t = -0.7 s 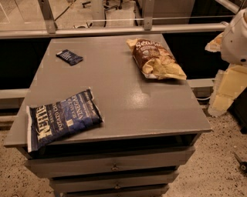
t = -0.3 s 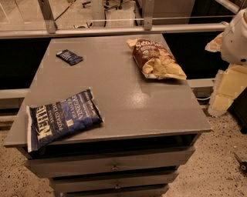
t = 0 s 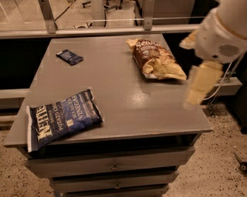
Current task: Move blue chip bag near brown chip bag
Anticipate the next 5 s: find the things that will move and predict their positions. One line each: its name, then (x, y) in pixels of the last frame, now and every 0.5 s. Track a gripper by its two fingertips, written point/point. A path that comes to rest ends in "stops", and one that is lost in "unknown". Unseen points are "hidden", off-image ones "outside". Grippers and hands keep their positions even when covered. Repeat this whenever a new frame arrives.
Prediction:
blue chip bag: (63, 120) (63, 120) (63, 120) (63, 120) (65, 119) (72, 112) (87, 91) (97, 73) (100, 70) (104, 66) (109, 63)
robot gripper: (189, 107)/(180, 45) (133, 110)/(124, 50) (95, 123)/(85, 64) (71, 136)/(64, 82) (69, 131)/(67, 100) (75, 119)/(76, 109) (89, 95)/(89, 88) (99, 76)/(99, 69) (101, 72)/(101, 65) (105, 67)/(105, 61) (111, 65)/(110, 58)

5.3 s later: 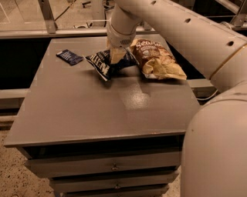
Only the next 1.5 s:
robot gripper: (114, 64)/(113, 57) (116, 67)/(115, 55) (125, 69)/(121, 43) (134, 70)/(127, 34)

